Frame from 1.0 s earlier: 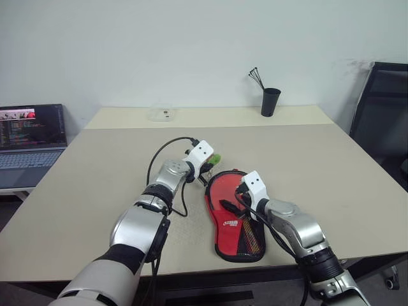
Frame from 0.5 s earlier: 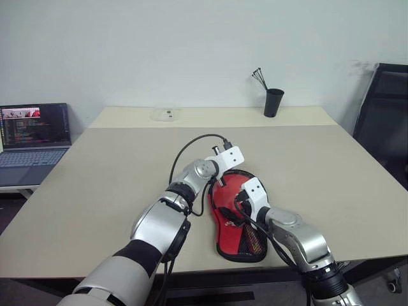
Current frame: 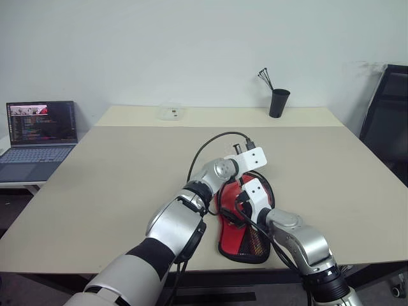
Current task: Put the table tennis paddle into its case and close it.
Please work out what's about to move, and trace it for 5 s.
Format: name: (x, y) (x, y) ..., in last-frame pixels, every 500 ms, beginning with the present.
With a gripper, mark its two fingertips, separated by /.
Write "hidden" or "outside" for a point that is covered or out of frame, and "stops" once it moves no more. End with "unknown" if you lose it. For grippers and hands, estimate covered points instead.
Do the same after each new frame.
green zipper pull charm: hidden (254, 174) (247, 178) (246, 180) (244, 180) (247, 175) (245, 175) (249, 171) (255, 168) (271, 177) (289, 189)
left gripper: (252, 163)/(254, 166) (259, 173)/(263, 176) (231, 145)/(245, 149) (211, 167)/(220, 179) (212, 183)/(221, 200) (208, 183)/(217, 200) (234, 177)/(241, 196) (236, 187)/(241, 206) (238, 194)/(243, 212) (240, 194)/(244, 212) (242, 194)/(246, 212)
right gripper: (235, 200)/(219, 209) (231, 200)/(215, 210) (237, 203)/(220, 218) (256, 186)/(239, 201) (247, 175)/(232, 191) (243, 178)/(237, 185) (242, 177)/(240, 179) (248, 172)/(246, 175) (256, 167)/(254, 171) (272, 177)/(269, 181) (290, 188)/(287, 193)

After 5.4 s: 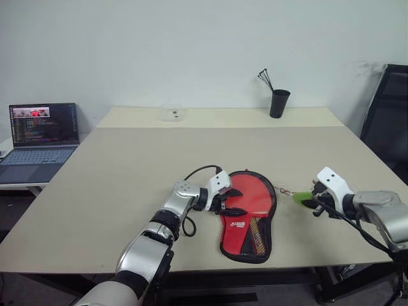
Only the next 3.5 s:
green zipper pull charm: (303, 198) (302, 243) (297, 284) (290, 295) (275, 285) (274, 288) stops
left gripper: (244, 194)/(248, 212) (247, 195)/(253, 213) (249, 195)/(255, 213) (251, 195)/(257, 213) (240, 192)/(248, 209) (184, 181)/(196, 195) (161, 174)/(177, 185) (165, 169)/(181, 180)
right gripper: (305, 198)/(301, 202) (302, 244)/(296, 250) (300, 283)/(295, 290) (298, 290)/(294, 299) (289, 251)/(286, 266) (275, 183)/(269, 192) (272, 170)/(267, 178) (276, 173)/(271, 181)

